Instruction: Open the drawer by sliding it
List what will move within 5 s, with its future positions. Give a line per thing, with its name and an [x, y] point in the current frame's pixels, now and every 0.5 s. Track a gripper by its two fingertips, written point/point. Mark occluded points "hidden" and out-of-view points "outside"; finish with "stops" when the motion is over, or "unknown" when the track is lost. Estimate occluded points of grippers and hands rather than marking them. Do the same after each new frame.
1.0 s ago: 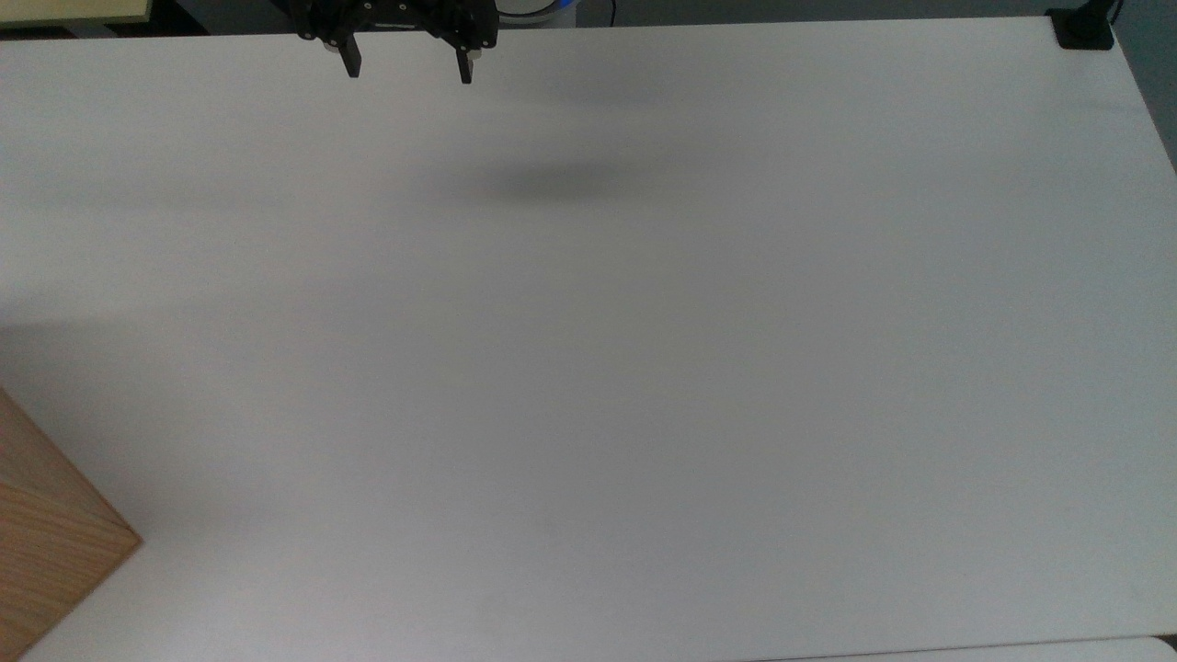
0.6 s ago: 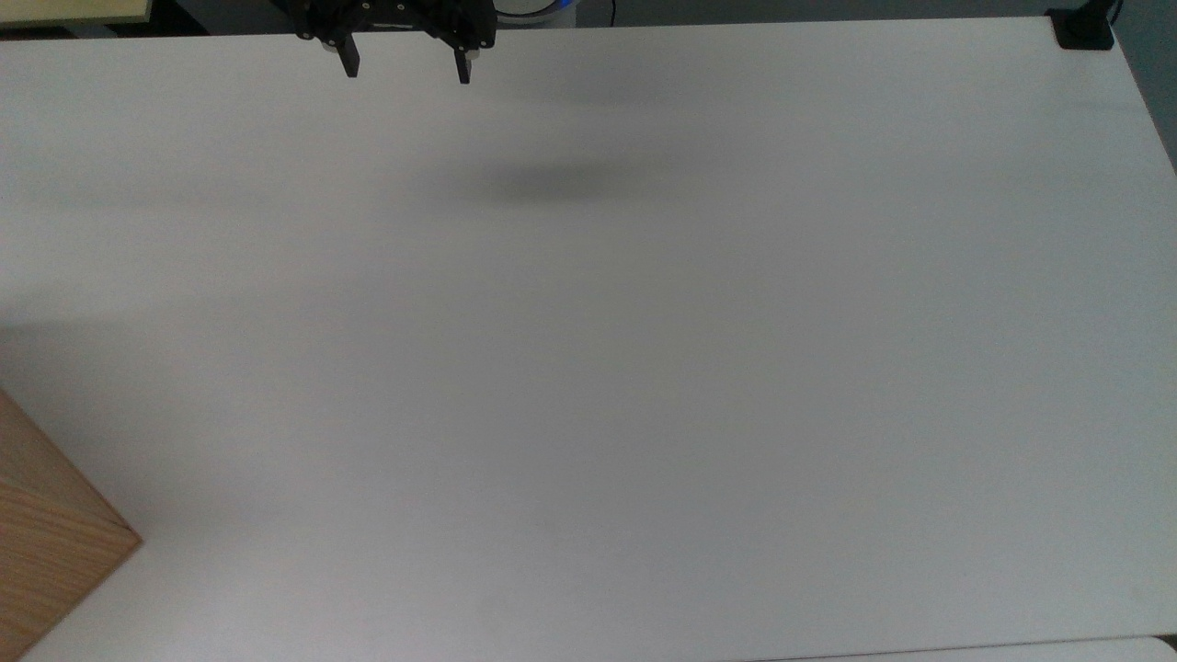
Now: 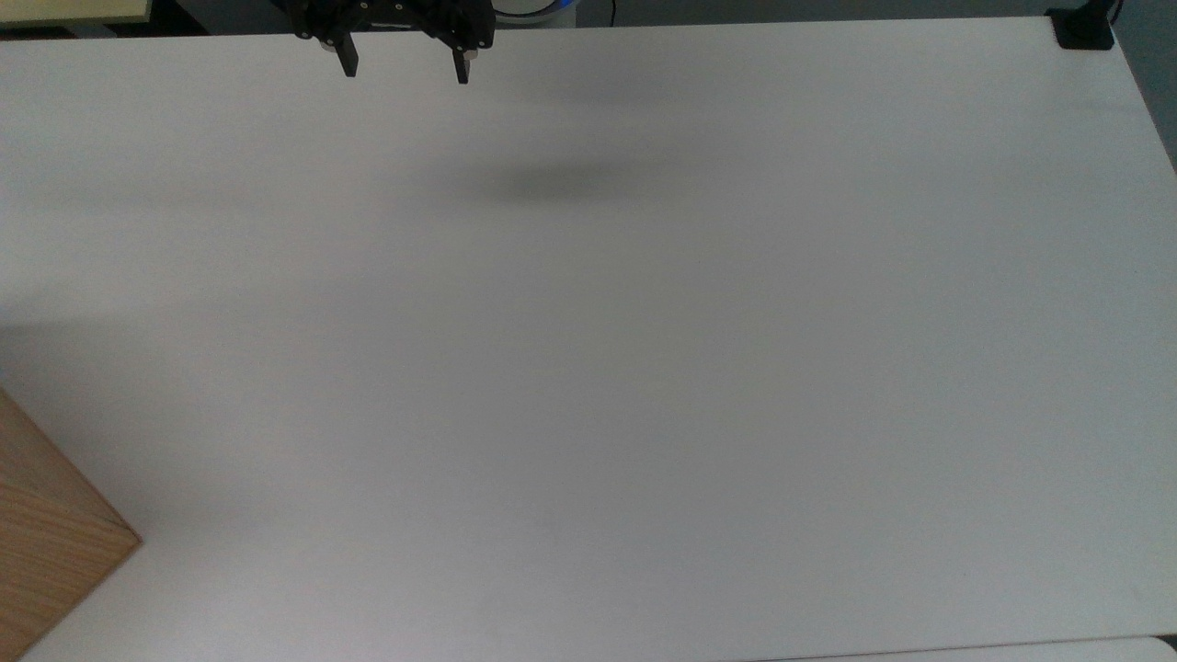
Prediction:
wooden drawer with black handle: [9, 460] [9, 460] [9, 460] [9, 460] [9, 460] [9, 460] [9, 460] [10, 458] [17, 439] [34, 382] [56, 320]
gripper: [357, 76]/[461, 83] [346, 73]/[449, 83] [328, 69]/[429, 86] [171, 113]/[287, 104] outside/[66, 224] outside outside outside outside outside [74, 127]/[84, 125]

